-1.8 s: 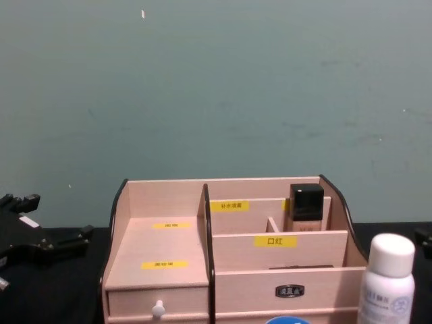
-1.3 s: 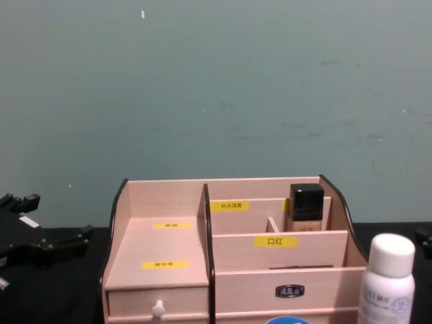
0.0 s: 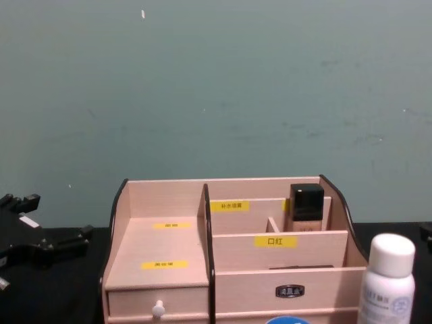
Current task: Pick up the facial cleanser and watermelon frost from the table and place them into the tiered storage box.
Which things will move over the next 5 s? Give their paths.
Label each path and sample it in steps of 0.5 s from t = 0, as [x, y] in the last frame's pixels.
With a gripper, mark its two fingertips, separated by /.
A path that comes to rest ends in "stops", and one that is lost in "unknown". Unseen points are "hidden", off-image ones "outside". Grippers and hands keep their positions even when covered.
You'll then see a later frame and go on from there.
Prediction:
robot's right gripper: [426, 232]/outside outside outside outside outside [406, 313]/outside [379, 311]/[425, 282] [362, 295]/[407, 268] [356, 293]/[399, 267] [361, 288]/[394, 269] [365, 286]/[391, 271]

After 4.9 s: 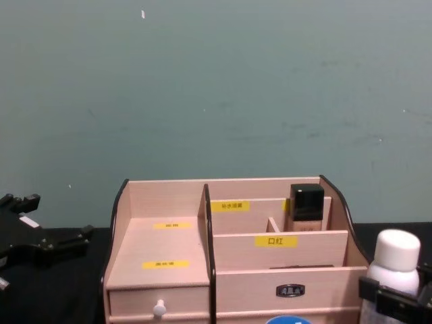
white spray bottle: [386, 310] [378, 289] [337, 211] [290, 161] [271, 160] [264, 159] [258, 162] [253, 175] [247, 187] [244, 196] [244, 206]
robot's right gripper: [365, 286]/[391, 271] [358, 263]/[384, 249] [315, 178]/[341, 165] [264, 138]/[290, 127] [246, 143]/[271, 132] [241, 138]/[265, 127] [241, 143]/[265, 133] [234, 156]/[258, 147] [226, 169]/[249, 159] [224, 180]/[247, 168] [225, 193]/[247, 180]

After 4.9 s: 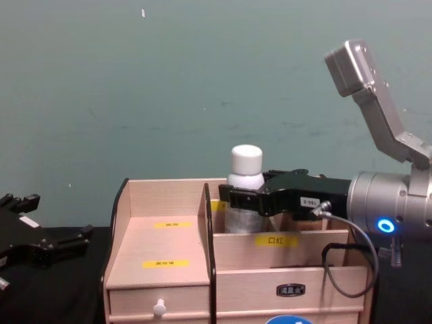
robot's right gripper: [225, 192]/[247, 179] [224, 192]/[248, 179] [218, 195]/[256, 175] [229, 170]/[269, 150] [246, 219]/[296, 194] [281, 304]/[339, 270] outside/[357, 318] outside outside outside outside

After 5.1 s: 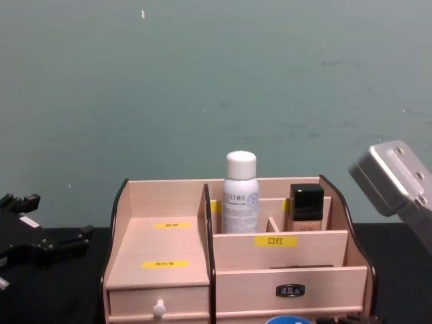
clear jar with blue lid: [287, 323] [287, 323] [287, 323] [286, 323] [277, 323] [240, 293] [194, 247] [173, 227] [169, 222] [170, 222] [169, 228]
robot's right gripper: outside outside outside outside outside/[304, 319] [227, 292]/[267, 267] [176, 234]/[218, 212] [146, 214]/[187, 195] [151, 211]/[190, 195] [153, 211]/[190, 196] [152, 218]/[189, 203]

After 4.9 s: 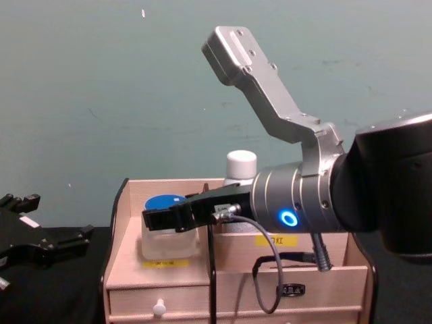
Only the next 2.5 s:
robot's right gripper: [152, 217]/[189, 202] [151, 218]/[190, 203] [146, 210]/[198, 189] [163, 133]/[219, 114] [284, 87]/[339, 68] [367, 120]/[424, 104]

